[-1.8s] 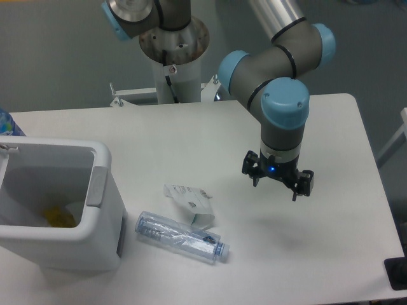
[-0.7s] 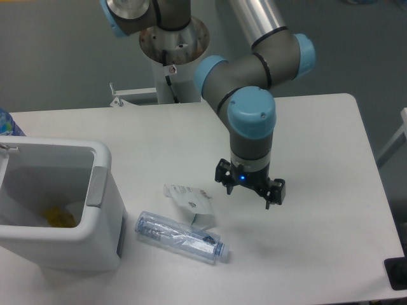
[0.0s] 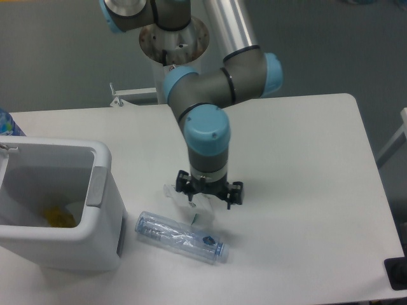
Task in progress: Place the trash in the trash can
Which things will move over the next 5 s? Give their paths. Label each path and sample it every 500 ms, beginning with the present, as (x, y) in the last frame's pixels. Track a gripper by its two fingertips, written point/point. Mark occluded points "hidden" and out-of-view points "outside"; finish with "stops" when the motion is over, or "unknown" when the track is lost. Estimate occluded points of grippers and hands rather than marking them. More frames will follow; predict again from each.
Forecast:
crumpled white wrapper: (191, 204) (191, 204) (191, 204) (198, 209) (202, 214) (214, 213) (216, 214) (202, 213) (167, 210) (132, 206) (103, 199)
gripper: (229, 206)/(193, 198) (208, 203)/(175, 196) (208, 210)/(174, 206) (204, 211)/(184, 208) (200, 210)/(190, 209) (209, 207)/(209, 207) (225, 202)/(225, 202) (222, 211)/(222, 211) (197, 209)/(197, 209) (144, 196)/(144, 196) (121, 182)/(121, 182)

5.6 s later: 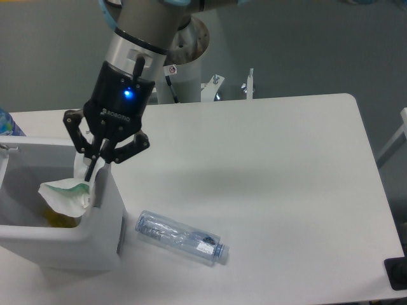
crumpled white wrapper: (71, 191) (59, 198) (65, 217) (71, 216) stops
gripper: (92, 180)/(92, 180) (81, 184)/(70, 181) (101, 187)/(53, 174) (108, 188)/(57, 174) (158, 197)/(107, 192) (207, 207)/(162, 210) (232, 216)/(198, 233) (240, 223)/(214, 246) (248, 235)/(226, 262) (239, 239)/(219, 267) (232, 242)/(216, 264)

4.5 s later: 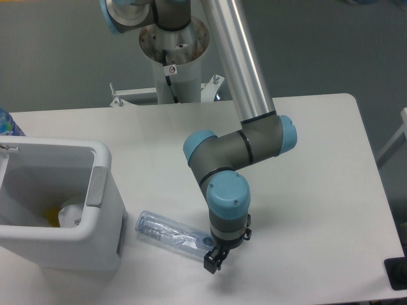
clear plastic bottle: (181, 237) (180, 237) (181, 232) (182, 231) (184, 236) (189, 247) (183, 250) (174, 247) (164, 241) (135, 224) (87, 214)
gripper: (239, 239)/(219, 267) (232, 242)/(216, 264) (230, 247)/(219, 264) (230, 253)/(223, 264) (232, 257)/(227, 263) (243, 276)/(238, 283) (243, 287)/(237, 295) (228, 289)/(220, 295) (229, 288)/(219, 293) (202, 264)/(190, 268) (134, 264)/(120, 267)

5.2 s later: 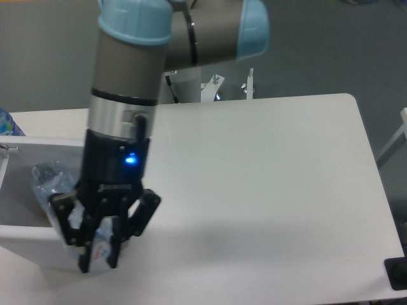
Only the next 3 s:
clear plastic bottle: (68, 212) (56, 212) (62, 215) stops
gripper: (108, 263)/(93, 266) (72, 263)/(56, 264) (75, 262)/(32, 261) (104, 249)/(43, 250) (230, 233)/(184, 245) (300, 214)/(258, 222) (316, 196)/(273, 198)

